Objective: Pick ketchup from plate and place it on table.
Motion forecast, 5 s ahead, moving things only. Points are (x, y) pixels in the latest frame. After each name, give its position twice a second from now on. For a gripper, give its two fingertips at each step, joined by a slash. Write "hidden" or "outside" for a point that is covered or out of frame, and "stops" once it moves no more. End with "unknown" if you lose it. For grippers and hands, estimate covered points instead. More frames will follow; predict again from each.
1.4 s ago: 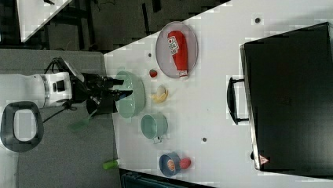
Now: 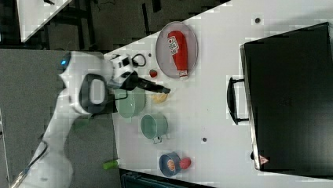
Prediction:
red ketchup bottle: (178, 53) (178, 53) (178, 53) (178, 53) (180, 52) (179, 51) (163, 57) (159, 72) (160, 90) (178, 104) (195, 111)
black robot gripper: (170, 91)/(162, 88) (176, 80)/(167, 79) (183, 68)/(172, 67) (190, 57)/(176, 56) (191, 55)/(177, 54) (190, 54)/(176, 53) (175, 60)/(161, 58) (171, 77)/(156, 75) (172, 96)/(156, 94) (189, 110)/(174, 107) (201, 116)/(187, 113)

